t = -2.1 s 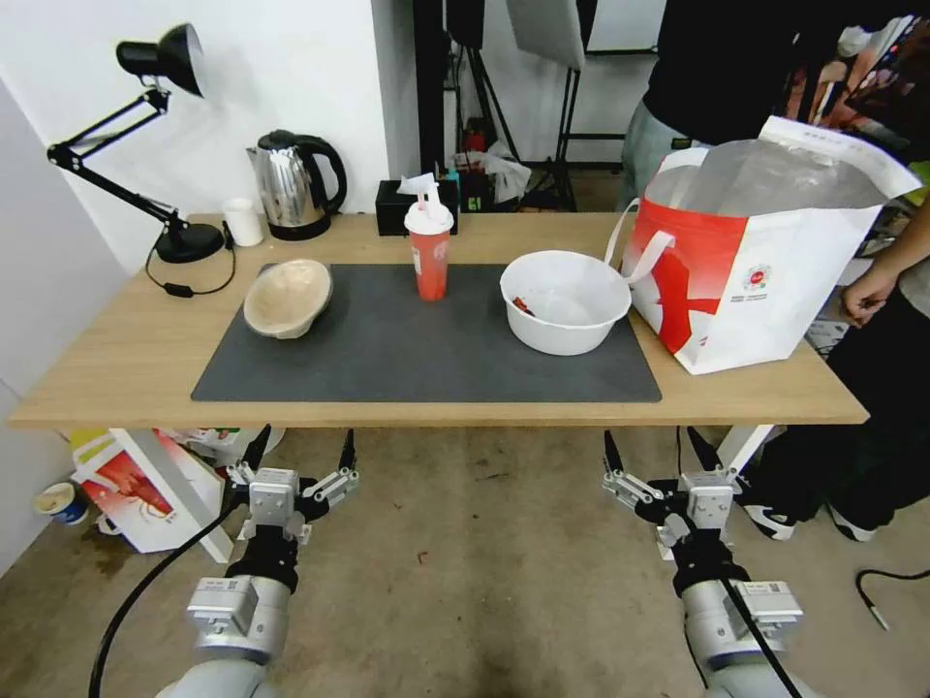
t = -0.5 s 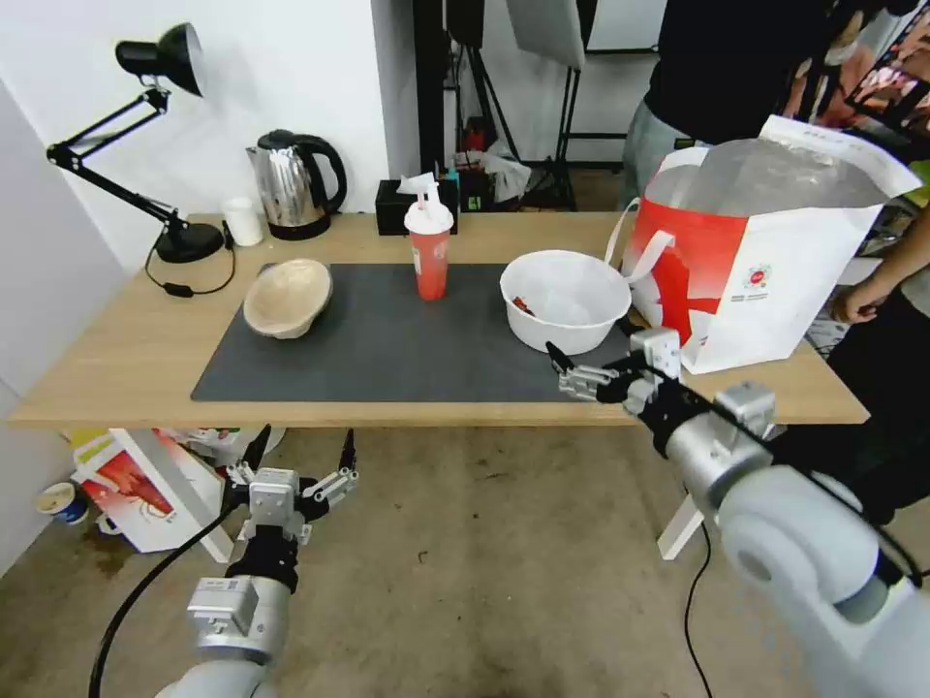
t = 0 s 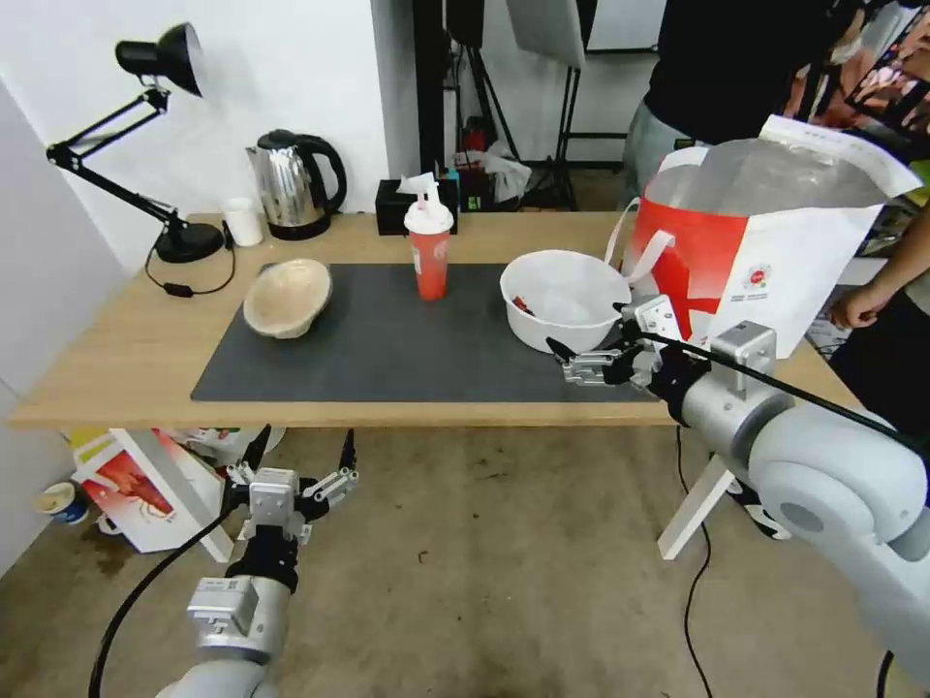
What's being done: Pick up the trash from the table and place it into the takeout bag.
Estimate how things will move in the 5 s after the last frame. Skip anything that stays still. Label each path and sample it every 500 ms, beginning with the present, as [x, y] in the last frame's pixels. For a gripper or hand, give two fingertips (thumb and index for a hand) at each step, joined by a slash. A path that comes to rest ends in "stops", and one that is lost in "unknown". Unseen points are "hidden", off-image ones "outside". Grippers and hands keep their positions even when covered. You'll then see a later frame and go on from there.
bystander's hand: [830, 316]/[841, 329] outside outside [853, 348]/[876, 362] outside outside outside outside outside outside outside
robot's right gripper: [613, 306]/[548, 339] [604, 237]/[539, 284] [596, 227]/[539, 277] [600, 215]/[553, 268] [587, 223]/[545, 272] [577, 234]/[537, 280] [563, 265]/[524, 305] [534, 285]/[497, 321] [519, 283]/[483, 319] [521, 286]/[485, 321] [529, 295]/[493, 330]

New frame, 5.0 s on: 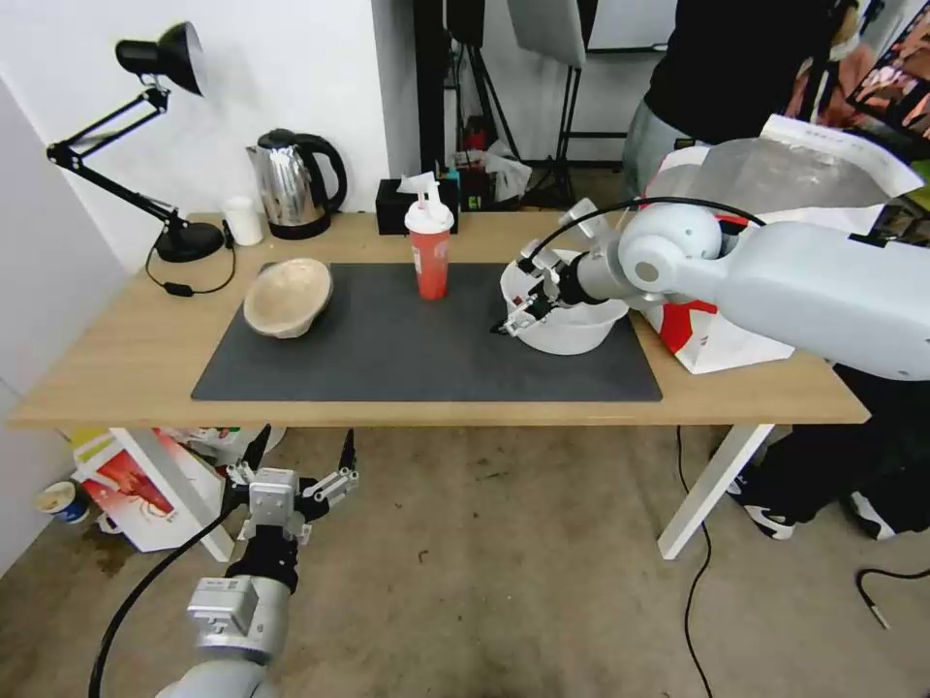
white plastic bowl: [565, 301] [565, 301] [565, 301] [565, 301] [559, 306] [551, 311] [551, 311] [546, 289] [544, 250] [534, 209] [546, 173]
robot's right gripper: [529, 295]/[493, 330] [533, 308]/[497, 342] [534, 312]/[498, 346] [532, 317]/[501, 344] [521, 331]/[511, 340] [516, 341]/[516, 341] [515, 336]/[514, 336] [503, 287]/[503, 287] [501, 237]/[501, 237] [493, 207]/[493, 207] [473, 161]/[472, 161]

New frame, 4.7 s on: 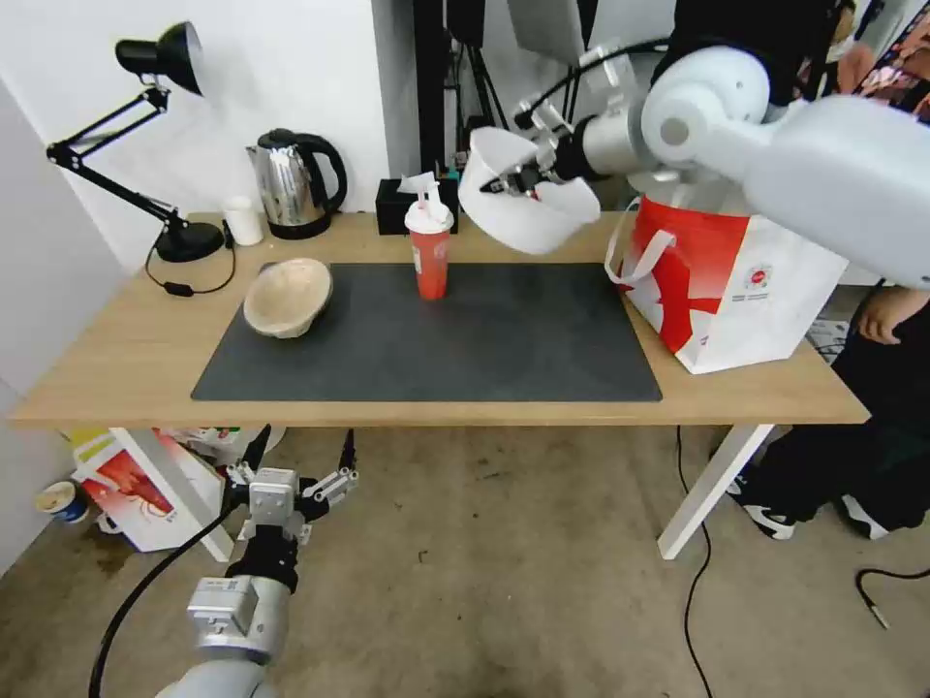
white plastic bowl: [527, 192] [559, 160] [591, 129] [625, 107] [670, 127] [715, 147] [751, 163] hidden hidden hidden hidden
robot's right gripper: [482, 185]/[481, 185] [472, 145]/[472, 145] [519, 105]/[518, 105] [592, 85]/[591, 85] [657, 86]/[657, 86] [690, 135]/[690, 135] [711, 159]/[711, 159] [713, 184]/[712, 184] [721, 159]/[691, 166] [725, 140]/[669, 154] [690, 35]/[630, 39]

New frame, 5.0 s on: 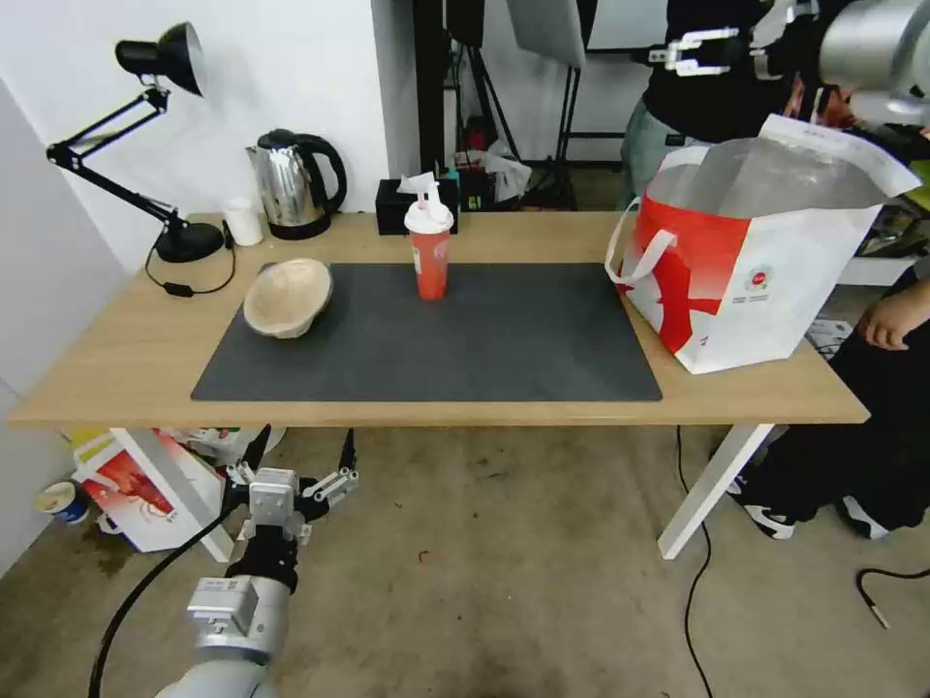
robot's right gripper: [690, 35]/[630, 39] outside [610, 95]/[542, 98] [622, 125]/[548, 131] [681, 224]/[595, 231] [734, 341]/[633, 334] [709, 385]/[616, 378] [696, 404]/[605, 399] [691, 422]/[602, 416] [692, 434]/[603, 427] [690, 440]/[599, 436]

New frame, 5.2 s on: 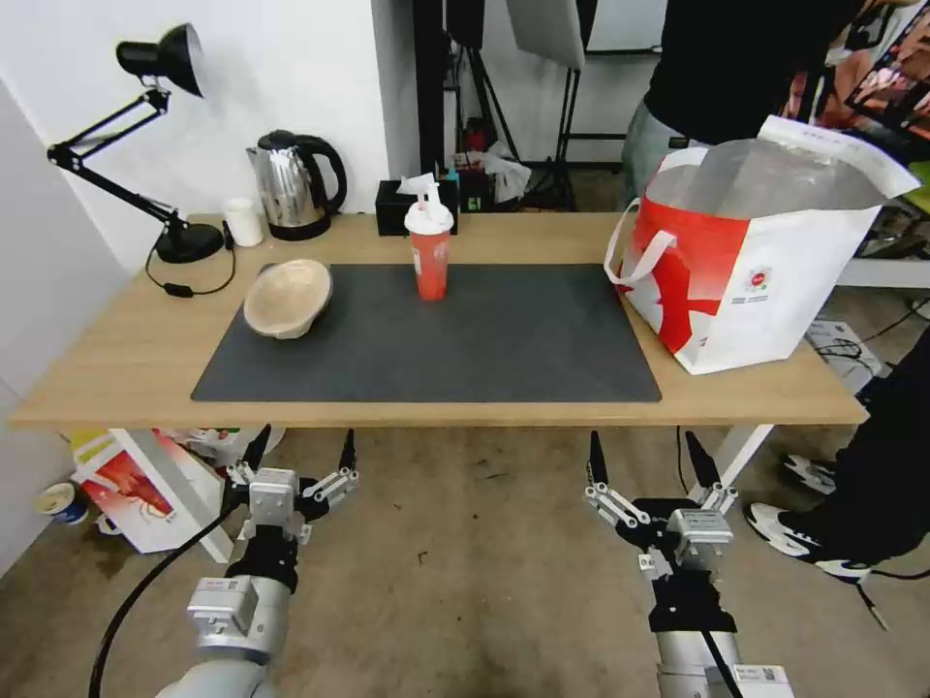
robot's right gripper: [687, 437]/[596, 435] [685, 429]/[593, 431] [686, 430]/[594, 431] [622, 354]/[538, 380] [556, 308]/[490, 358] [517, 259]/[458, 285] [504, 251]/[443, 274] [518, 238]/[459, 251] [503, 243]/[448, 251] [489, 241]/[437, 246] [473, 239]/[421, 245]

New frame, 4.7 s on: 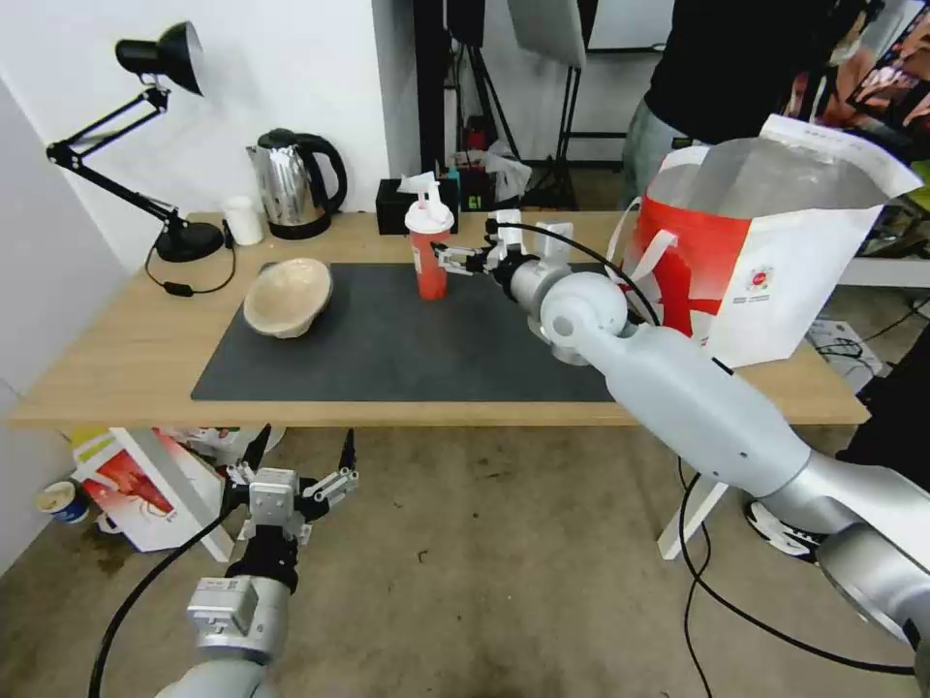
red drink cup with white lid: [430, 250] [430, 250] [430, 250] [430, 250] [430, 250] [430, 250] [430, 250] [433, 247] [440, 232] [462, 165] [520, 88]
robot's right gripper: [483, 237]/[432, 243] [469, 239]/[418, 247] [473, 233]/[422, 239] [466, 233]/[417, 239] [460, 234]/[412, 241] [448, 239]/[400, 246] [452, 236]/[405, 243] [442, 239]/[414, 242] [439, 234]/[429, 235] [458, 147]/[453, 147] [519, 75]/[514, 76]

